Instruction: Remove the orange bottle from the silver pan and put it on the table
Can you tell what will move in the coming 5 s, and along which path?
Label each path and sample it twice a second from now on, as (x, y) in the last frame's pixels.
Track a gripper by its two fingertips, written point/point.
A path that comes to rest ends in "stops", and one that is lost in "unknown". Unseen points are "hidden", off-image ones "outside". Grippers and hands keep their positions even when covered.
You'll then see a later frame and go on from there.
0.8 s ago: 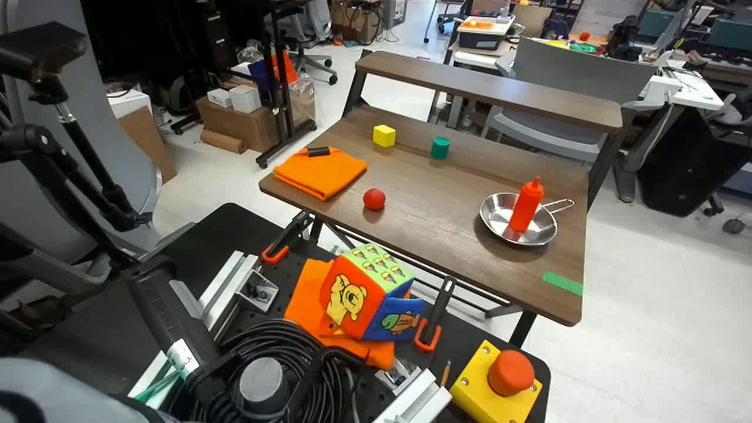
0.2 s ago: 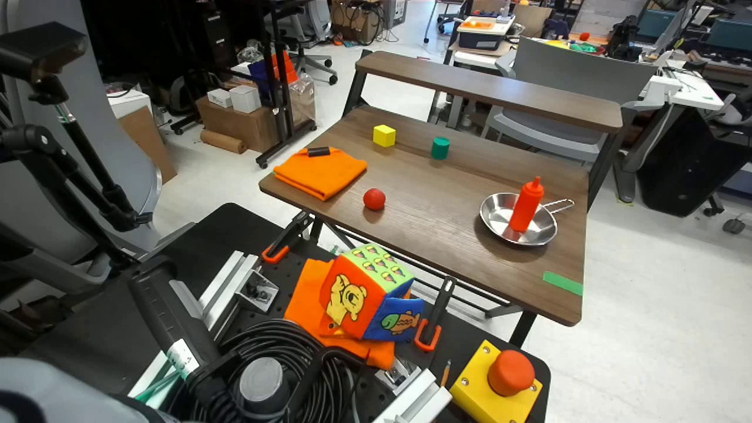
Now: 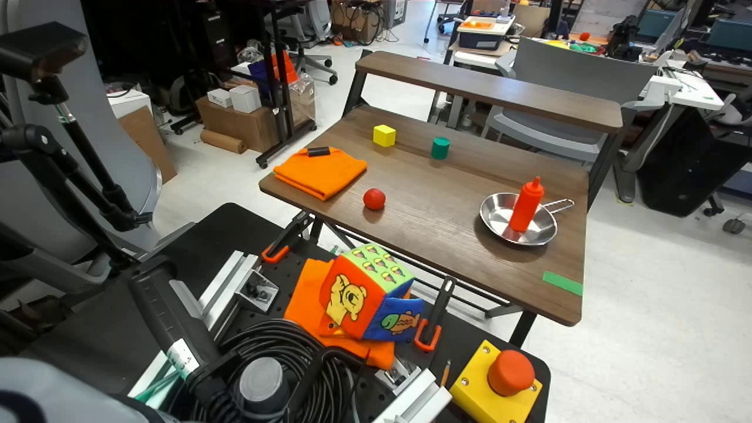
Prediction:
orange squeeze bottle: (526, 206) (526, 206) (526, 206) (526, 206) (526, 206) (526, 206) (532, 192) (549, 158) (549, 139) (528, 150) (517, 161)
gripper: (690, 25)/(560, 31) (636, 115)/(544, 103) (596, 162)/(529, 145) (575, 179)/(518, 163) (560, 190)/(509, 175) (548, 201)/(511, 190) (548, 199)/(526, 192) (580, 156)/(557, 149) (563, 134)/(543, 126) (539, 150)/(522, 143) (527, 163)/(509, 155)

